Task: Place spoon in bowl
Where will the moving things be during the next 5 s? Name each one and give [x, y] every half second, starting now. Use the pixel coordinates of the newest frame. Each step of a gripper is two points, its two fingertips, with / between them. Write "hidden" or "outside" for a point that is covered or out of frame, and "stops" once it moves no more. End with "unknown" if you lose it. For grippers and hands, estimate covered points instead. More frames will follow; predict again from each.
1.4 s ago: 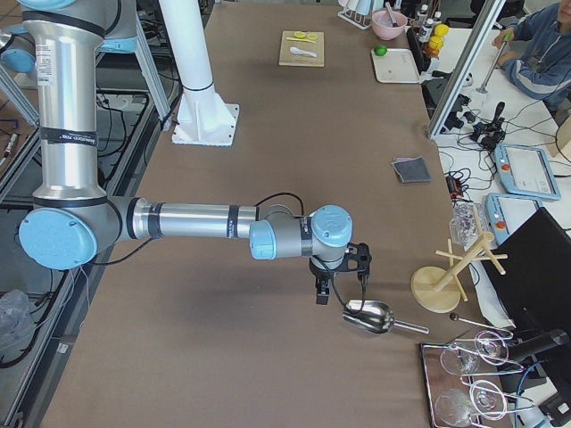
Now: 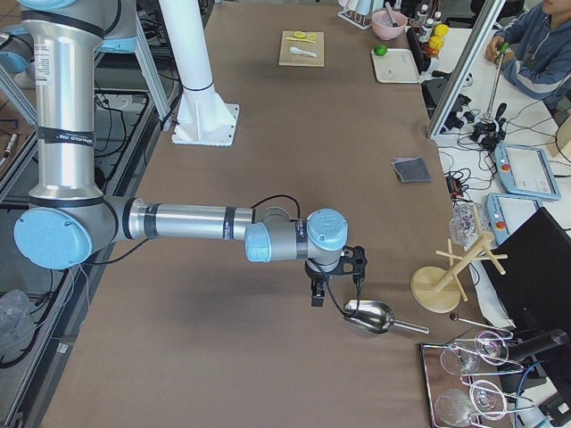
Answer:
robot's left gripper: outside/[314, 2] outside/[314, 3] outside/[314, 3] outside/[314, 2] outside/[312, 3] outside/[312, 3] [314, 7]/[312, 12] [311, 24]/[309, 29] [311, 28]/[308, 34] stops
robot's right gripper: [317, 268]/[316, 298] [319, 266]/[318, 296] [320, 266]/[320, 296] [320, 266]/[320, 296] [320, 266]/[321, 296] [321, 261]/[323, 291] [319, 248]/[322, 277] [323, 234]/[326, 260] [329, 232]/[333, 255] [327, 231]/[331, 251] [326, 239]/[329, 250]

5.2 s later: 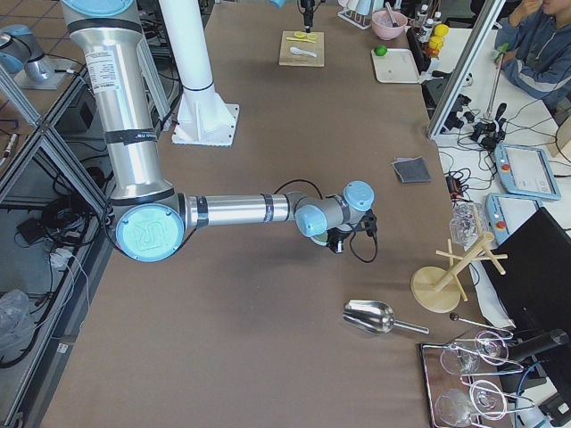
white spoon: [302, 52] [302, 52] [302, 52] [302, 52] [302, 52] [302, 52] [304, 53] [304, 59] [297, 76] [285, 96] [280, 108]
light green bowl: [326, 230] [321, 194] [316, 159] [307, 132] [301, 127] [295, 122] stops
robot's left gripper: [308, 28]/[305, 33] [302, 34]/[299, 39] [305, 45]/[301, 50] [306, 49]/[302, 53] [304, 52]/[301, 55] [303, 54]/[302, 55] [304, 53]/[304, 54] [307, 59]/[306, 60] [296, 87]/[296, 87] [281, 109]/[281, 109] [284, 110]/[283, 110]
robot's right gripper: [327, 242]/[328, 245] [331, 211]/[332, 212] [318, 163]/[318, 164] [302, 141]/[302, 142] [294, 136]/[294, 137] [291, 133]/[291, 133] [288, 130]/[288, 131] [291, 123]/[291, 131] [303, 123]/[300, 142] [313, 146]/[310, 167] [312, 153]/[309, 174]

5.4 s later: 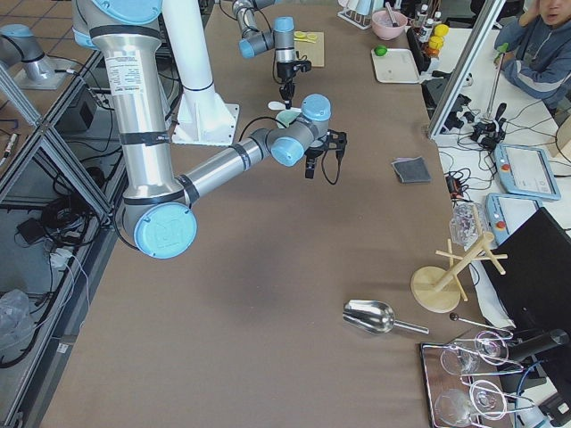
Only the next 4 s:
robot's left gripper: [288, 108]/[287, 109] [295, 105]/[291, 108] [314, 84]/[308, 89] [329, 46]/[322, 51] [327, 14]/[320, 20] outside/[315, 6] outside outside/[308, 1] outside/[305, 5]
robot's right gripper: [312, 155]/[309, 176] [313, 155]/[309, 176] [319, 170]/[317, 192] [334, 229]/[338, 256] [336, 266]/[342, 296] [333, 277]/[339, 308] [333, 277]/[340, 309] [333, 275]/[339, 307] [331, 274]/[337, 305]

